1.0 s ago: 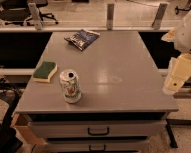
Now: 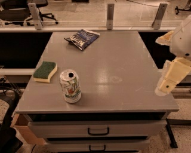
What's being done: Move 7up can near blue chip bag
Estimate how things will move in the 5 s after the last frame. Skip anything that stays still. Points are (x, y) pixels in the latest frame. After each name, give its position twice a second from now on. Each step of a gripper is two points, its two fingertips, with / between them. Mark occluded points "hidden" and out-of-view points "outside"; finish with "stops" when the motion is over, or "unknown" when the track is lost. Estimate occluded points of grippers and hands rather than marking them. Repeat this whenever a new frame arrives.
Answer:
7up can: (71, 86) (71, 86) (71, 86) (71, 86) (71, 86) (71, 86) (71, 86) (71, 86) (66, 92) stops
robot gripper: (159, 93)/(156, 41) (146, 98)/(144, 51) (135, 100)/(131, 58) (125, 103)/(118, 64) (111, 103)/(105, 65) (96, 101)/(91, 62) (83, 102)/(79, 60) (70, 105)/(68, 66) (56, 100)/(56, 78) (56, 98)/(55, 78) (55, 96)/(54, 78)

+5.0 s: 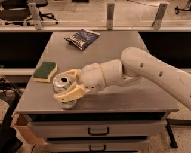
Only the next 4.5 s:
7up can: (65, 91) (73, 74) (83, 56) (86, 44) (84, 38) (91, 35) (97, 39) stops
robot gripper: (55, 96)/(54, 78) (63, 77)/(64, 61) (73, 54)/(75, 43) (77, 42)/(79, 32) (76, 36)/(78, 28) (83, 33)/(85, 25) (90, 36)/(92, 29) (90, 36)/(92, 29) (90, 36)/(93, 29) (88, 38)/(91, 28)

